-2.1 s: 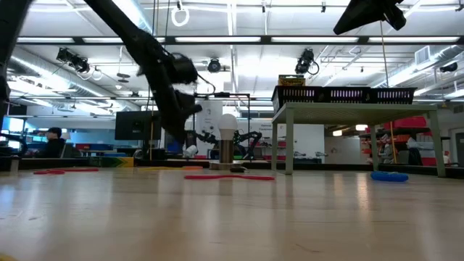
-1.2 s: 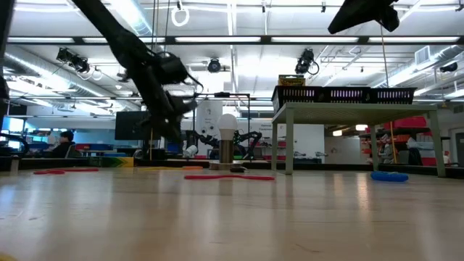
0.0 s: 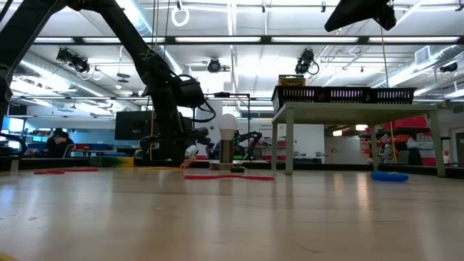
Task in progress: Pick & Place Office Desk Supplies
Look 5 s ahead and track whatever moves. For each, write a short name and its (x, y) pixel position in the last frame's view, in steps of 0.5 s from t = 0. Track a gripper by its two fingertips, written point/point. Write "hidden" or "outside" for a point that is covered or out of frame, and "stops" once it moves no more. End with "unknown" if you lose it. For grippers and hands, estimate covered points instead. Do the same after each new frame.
orange rubber band: (187, 163) (188, 164) (191, 154) (202, 133) (230, 93) (234, 74) (244, 70) (284, 44) (324, 18) hidden hidden
robot's left gripper: (180, 168)/(181, 168) (178, 158)/(178, 158) (177, 151)/(177, 151) (194, 130)/(194, 130) (227, 85)/(227, 85) (235, 69)/(235, 69) (238, 59)/(238, 59) (223, 41)/(225, 35) (211, 65)/(212, 64) (206, 74)/(206, 73) (206, 71)/(206, 71)
robot's right gripper: (326, 29)/(327, 30) (326, 29)/(326, 29) (326, 29)/(326, 29) (327, 30)/(327, 30) (285, 39)/(288, 43) (239, 53)/(252, 64) (226, 63)/(234, 70) (252, 40)/(252, 41) (304, 2)/(304, 2) (332, 67)/(332, 67) (330, 99)/(334, 100)

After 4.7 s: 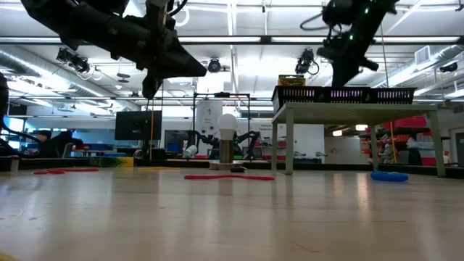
red rubber band: hidden hidden hidden hidden hidden hidden hidden hidden hidden (52, 82) (198, 74)
robot's left gripper: (206, 73)/(206, 72) (206, 72)/(206, 71) (205, 71)/(205, 71) (201, 89)/(201, 88) (170, 135)/(171, 133) (124, 157)/(116, 146) outside outside outside (67, 71)/(67, 71) (210, 60)/(210, 60)
robot's right gripper: (333, 90)/(333, 90) (324, 91)/(334, 93) (322, 55)/(325, 57) (310, 37)/(310, 38) (319, 38)/(319, 39) (320, 42)/(320, 42) (323, 45)/(323, 46) (324, 47)/(324, 47) (322, 47)/(322, 47) (322, 48)/(322, 48) (316, 45)/(316, 45)

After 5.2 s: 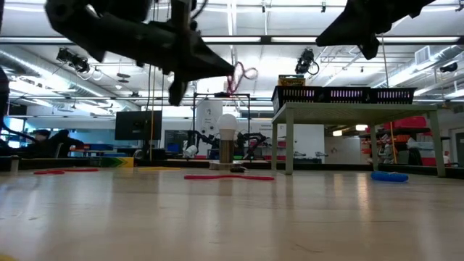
red rubber band: (241, 78) (288, 84) (288, 82) (299, 69) (313, 53) (327, 37) (331, 88) hidden (333, 81) (336, 84) hidden
robot's left gripper: (232, 71)/(232, 71) (283, 70)/(283, 70) (287, 59)/(287, 59) (288, 52)/(289, 51) (265, 52)/(268, 38) (240, 67)/(241, 64) (239, 64)/(239, 63) (238, 68)/(238, 67) (238, 70)/(238, 69) stops
robot's right gripper: (317, 43)/(317, 44) (302, 56)/(305, 70) (288, 59)/(291, 77) (280, 68)/(281, 71) (285, 72)/(285, 73) (321, 38)/(321, 39) (332, 85)/(332, 85) (328, 96)/(336, 96) (320, 77)/(333, 79) (326, 84)/(337, 85) (332, 86)/(345, 88)

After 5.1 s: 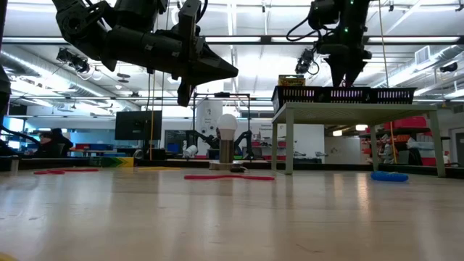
yellowish tan rubber band: (4, 258) (4, 258) (4, 258) (4, 258) (4, 258) (4, 258) (4, 258) (2, 259) (4, 257) (104, 125) (174, 97)
robot's left gripper: (237, 73)/(237, 72) (236, 76)/(237, 75) (234, 85)/(234, 84) (233, 89)/(233, 88) (207, 108)/(208, 107) (81, 109)/(80, 107) outside outside outside (151, 36)/(151, 36) (183, 64)/(183, 64)
robot's right gripper: (335, 88)/(347, 88) (334, 86)/(342, 81) (345, 68)/(345, 67) (337, 14)/(344, 21) (353, 80)/(355, 82) (364, 96)/(364, 96) (347, 100)/(347, 100) (332, 90)/(332, 91) (330, 89)/(330, 89) (325, 85)/(326, 85) (299, 54)/(300, 56)

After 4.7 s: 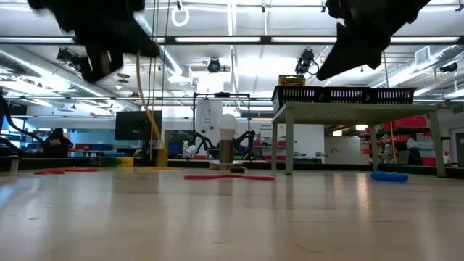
yellowish tan rubber band: (149, 109) (190, 88) (195, 81) (200, 72) (227, 56) (274, 44) (316, 42) hidden hidden hidden hidden
robot's left gripper: (161, 55)/(161, 55) (198, 46)/(198, 46) (208, 38)/(208, 38) (208, 27)/(208, 26) (202, 29)/(199, 13) (187, 35)/outside (193, 19)/(192, 4) (194, 15)/(194, 14) (195, 24)/(194, 24) (187, 47)/(187, 47) (181, 74)/(181, 73)
robot's right gripper: (319, 79)/(320, 79) (271, 31)/(274, 41) (205, 39)/(223, 70) (191, 69)/(204, 82) (210, 60)/(210, 61) (254, 20)/(254, 20) (311, 32)/(311, 32) (327, 74)/(327, 74) (334, 92)/(344, 93) (324, 53)/(337, 58) (325, 41)/(325, 42)

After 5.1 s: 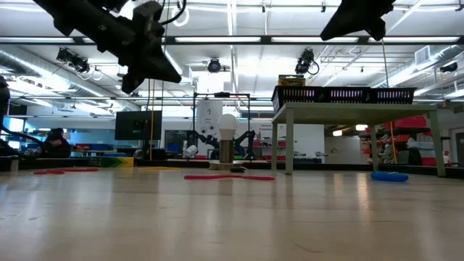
green and yellow crayon box: hidden hidden hidden hidden hidden (35, 122) (136, 147) (238, 171) (278, 181) stops
robot's left gripper: (180, 79)/(180, 79) (94, 69)/(92, 67) outside outside outside (72, 106)/(72, 106) (245, 134)/(245, 134) (263, 132)/(262, 125) (204, 95)/(204, 95) (182, 64)/(181, 63) (184, 68)/(184, 67)
robot's right gripper: (321, 38)/(322, 39) (321, 35)/(321, 35) (321, 35)/(321, 35) (321, 35)/(321, 35) (321, 35)/(321, 35) (320, 34)/(321, 35) (321, 35)/(322, 35) (322, 33)/(322, 34) (318, 68)/(320, 72) (298, 136)/(306, 152) (285, 170)/(290, 179)

